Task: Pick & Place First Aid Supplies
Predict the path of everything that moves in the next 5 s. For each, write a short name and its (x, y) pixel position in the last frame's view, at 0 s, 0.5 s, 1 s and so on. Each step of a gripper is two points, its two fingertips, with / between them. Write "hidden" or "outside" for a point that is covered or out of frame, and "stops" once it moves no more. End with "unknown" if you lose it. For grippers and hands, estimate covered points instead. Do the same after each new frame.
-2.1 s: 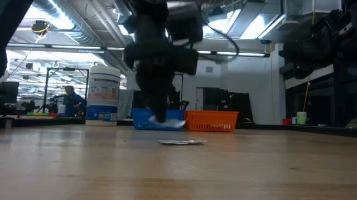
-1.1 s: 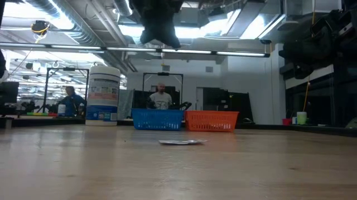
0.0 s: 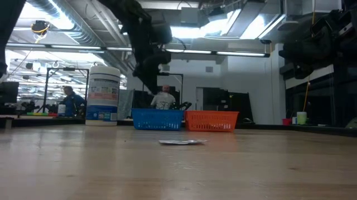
white first aid packet: (158, 96) (159, 98) (160, 101) (159, 103) (158, 107) (160, 107) (162, 98) (169, 91) (185, 82) (180, 77) (164, 99)
robot's left gripper: (155, 93)/(155, 93) (158, 100)/(159, 100) (158, 101)/(160, 99) (157, 101)/(159, 98) (157, 107)/(154, 106) (157, 107)/(155, 108) (163, 90)/(163, 92) (167, 90)/(167, 90) (183, 80)/(182, 81) (179, 72)/(178, 76) (162, 98)/(161, 101)

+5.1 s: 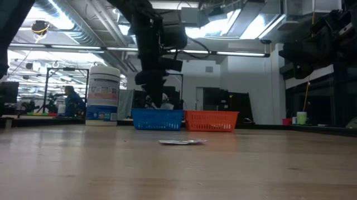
white first aid packet: (161, 105) (160, 103) (160, 101) (151, 105) (144, 110) (146, 116) stops
robot's left gripper: (161, 104)/(159, 106) (157, 108)/(152, 109) (158, 99)/(155, 101) (152, 101)/(152, 102) (140, 108)/(140, 109) (153, 104)/(152, 108) (167, 94)/(166, 97) (186, 77)/(183, 80) (188, 60)/(180, 58) (190, 113)/(187, 115) (183, 150)/(184, 153)

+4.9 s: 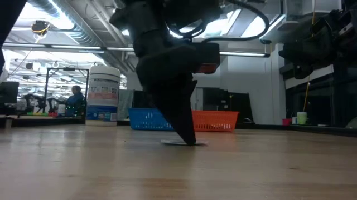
white first aid packet: (184, 142) (186, 140) (195, 92) (181, 92) (167, 91) (163, 97) (162, 119) (162, 123) stops
robot's left gripper: (185, 147)/(186, 150) (183, 152)/(184, 152) (197, 94)/(197, 94) (184, 79)/(184, 79) (166, 89)/(166, 89) (162, 90)/(165, 89) (165, 88)/(167, 87) (135, 85)/(140, 83) (125, 77)/(125, 75) (114, 64)/(108, 58) (99, 61)/(92, 54)

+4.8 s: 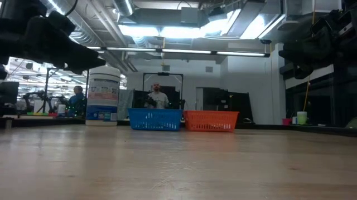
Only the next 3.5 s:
robot's left gripper: (105, 63)/(98, 56) (98, 55)/(91, 46) stops

